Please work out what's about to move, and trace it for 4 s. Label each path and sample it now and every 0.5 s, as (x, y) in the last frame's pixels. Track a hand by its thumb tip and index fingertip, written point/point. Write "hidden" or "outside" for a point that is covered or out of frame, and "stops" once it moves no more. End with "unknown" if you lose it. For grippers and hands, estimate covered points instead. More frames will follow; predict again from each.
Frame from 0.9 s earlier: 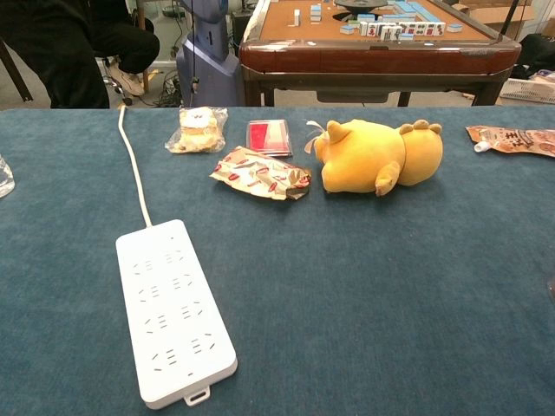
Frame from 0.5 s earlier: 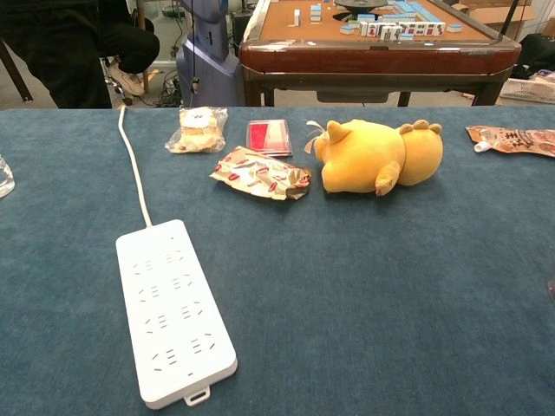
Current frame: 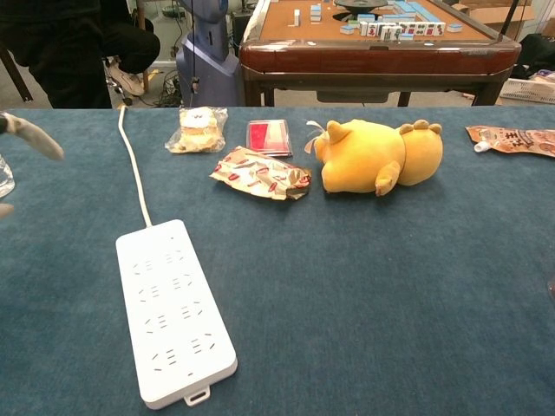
five-fingered robot hand: (11, 208)/(61, 157) (85, 197)/(133, 198) (97, 218)/(140, 219) (106, 231)/(146, 233) (113, 238)/(150, 241) (114, 241)/(150, 243) (116, 244)/(153, 246) (44, 195)/(65, 161) (0, 165)/(12, 109)

